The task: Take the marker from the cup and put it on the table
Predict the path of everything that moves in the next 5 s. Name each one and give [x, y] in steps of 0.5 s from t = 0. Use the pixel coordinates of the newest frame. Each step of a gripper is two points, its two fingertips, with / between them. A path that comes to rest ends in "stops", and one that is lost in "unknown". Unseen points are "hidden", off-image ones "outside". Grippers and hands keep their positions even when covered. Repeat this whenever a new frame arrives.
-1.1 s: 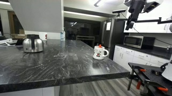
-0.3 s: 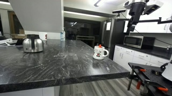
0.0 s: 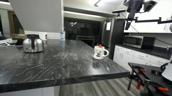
white marker with red cap: [99, 51] [99, 51] [99, 51] [99, 51] [99, 51] [99, 51] [99, 51] [98, 51] [98, 51] [97, 48] [96, 42]
gripper: [126, 30]/[127, 28] [114, 30]/[109, 28] [103, 39]/[94, 37] [101, 42]/[92, 41] [101, 44]/[94, 43] [103, 47]/[97, 46] [102, 46]/[97, 46] [101, 47]/[97, 47] [100, 49]/[96, 49] [99, 49]/[96, 49] [98, 45]/[95, 45]

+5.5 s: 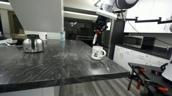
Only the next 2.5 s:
white marker with red cap: [95, 37] [96, 41] [92, 46] [86, 50] [81, 56] [81, 60]
gripper: [97, 35]/[95, 34] [97, 38]/[94, 37] [91, 43]/[88, 42] [85, 46]/[82, 46] [82, 47]/[78, 47] [84, 46]/[75, 45]

